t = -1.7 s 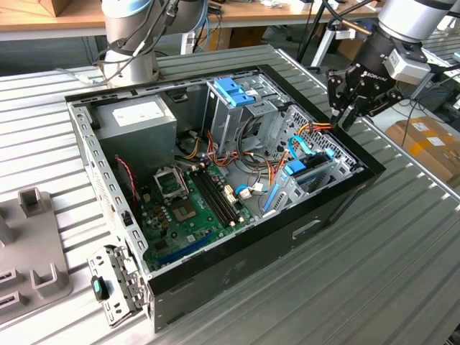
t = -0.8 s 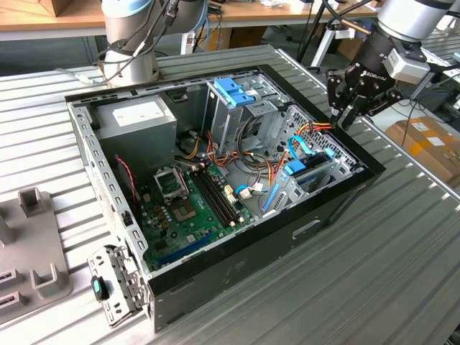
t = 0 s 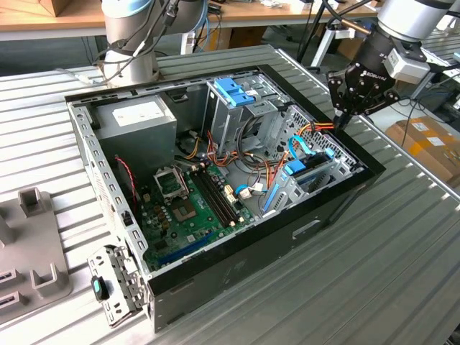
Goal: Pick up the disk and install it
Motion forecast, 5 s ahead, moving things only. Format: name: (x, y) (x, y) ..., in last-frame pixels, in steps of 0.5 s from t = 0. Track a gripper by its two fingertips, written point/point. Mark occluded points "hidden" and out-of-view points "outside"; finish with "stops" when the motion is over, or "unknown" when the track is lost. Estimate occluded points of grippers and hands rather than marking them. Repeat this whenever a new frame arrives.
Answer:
multicoloured SATA power cable: (316, 127) (316, 127) (316, 127) (316, 127) (314, 127) (310, 128) (307, 129) stops
gripper: (337, 123)/(341, 123) (337, 123)/(341, 123) (338, 122)/(341, 123) (338, 122)/(341, 123) (337, 123)/(340, 123) (333, 124)/(337, 124) (329, 125)/(333, 126) (326, 126)/(329, 127) stops

